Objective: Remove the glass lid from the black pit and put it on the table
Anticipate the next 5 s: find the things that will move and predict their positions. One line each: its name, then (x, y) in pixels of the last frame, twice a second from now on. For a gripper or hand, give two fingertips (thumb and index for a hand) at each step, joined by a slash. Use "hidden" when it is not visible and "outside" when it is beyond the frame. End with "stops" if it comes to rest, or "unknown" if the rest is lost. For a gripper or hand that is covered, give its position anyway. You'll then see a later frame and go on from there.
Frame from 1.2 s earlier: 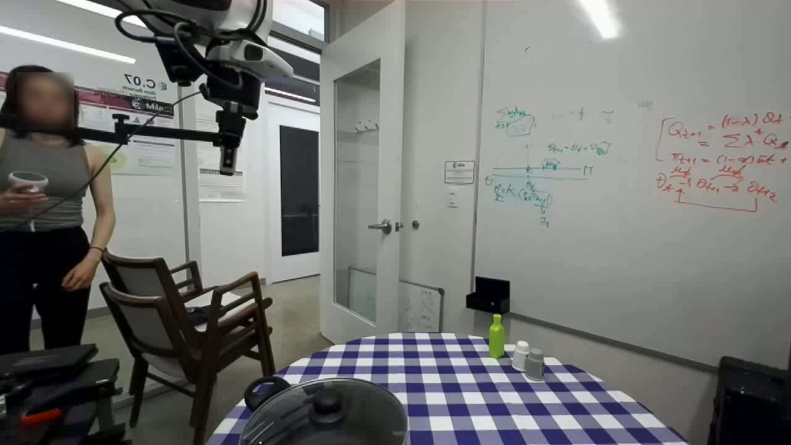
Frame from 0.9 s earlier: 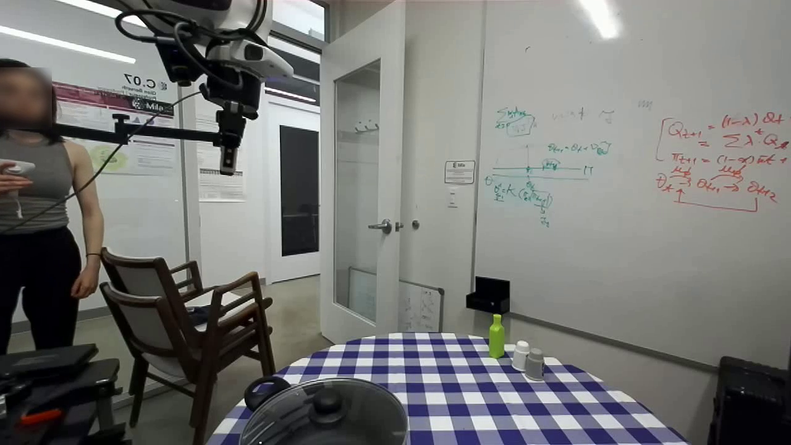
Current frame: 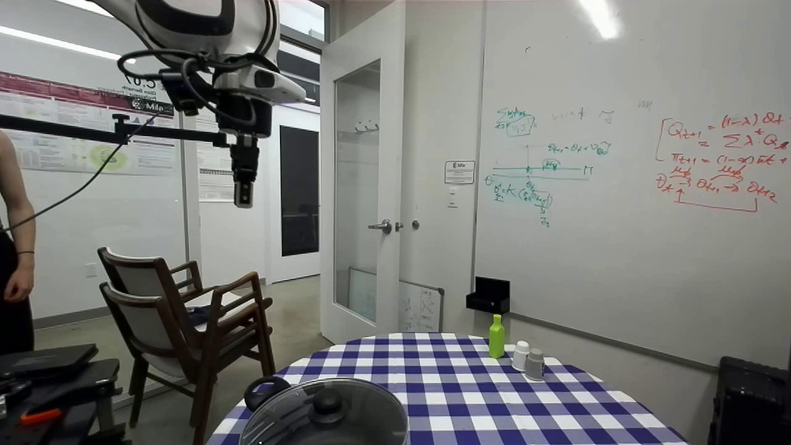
glass lid with black knob: (325, 422) (325, 422) (325, 422) (325, 422) (325, 422) (325, 422) (325, 421) (321, 414) (317, 350) (316, 291) (341, 295)
hand on the left: outside outside outside outside outside outside outside outside outside (81, 262)/(76, 276) (76, 280)/(69, 295)
hand on the right: (5, 295)/(11, 302) (4, 292)/(10, 297) (2, 292)/(7, 297) (0, 292)/(4, 297) (0, 292)/(4, 297) (0, 292)/(3, 297) (0, 294)/(3, 299) (1, 301)/(6, 306) (18, 298)/(23, 304) (35, 295)/(39, 301) (44, 288)/(49, 295)
gripper: (246, 208)/(243, 207) (285, 296)/(279, 281) (314, 368)/(305, 339) (341, 400)/(329, 365) (332, 410)/(321, 374) (325, 423)/(316, 386) (323, 418)/(318, 397) (318, 413)/(314, 393) (305, 344)/(298, 332) (321, 277)/(308, 275) (347, 282)/(334, 280)

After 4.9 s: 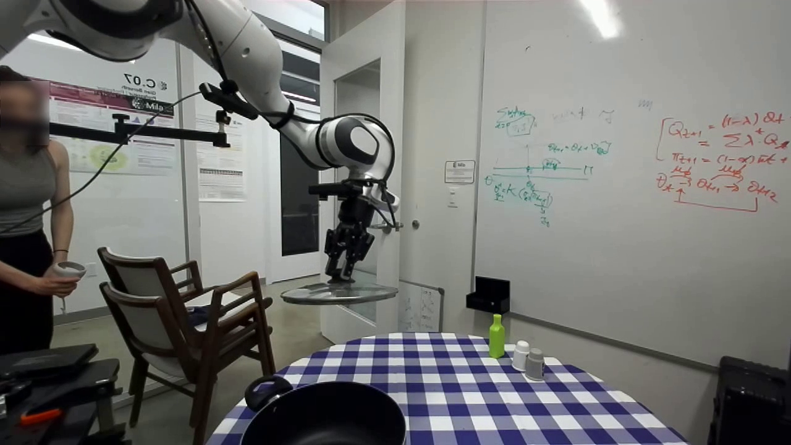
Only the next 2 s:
glass lid with black knob: (340, 292) (351, 313) (355, 339) (354, 354) (354, 370)
hand on the left: (77, 278)/(69, 293) (74, 295)/(66, 308) (61, 321)/(51, 335) (52, 324)/(41, 339) (43, 328)/(32, 342)
gripper: (345, 279)/(331, 277) (356, 301)/(345, 294) (359, 328)/(348, 319) (353, 362)/(342, 352) (358, 369)/(348, 357)

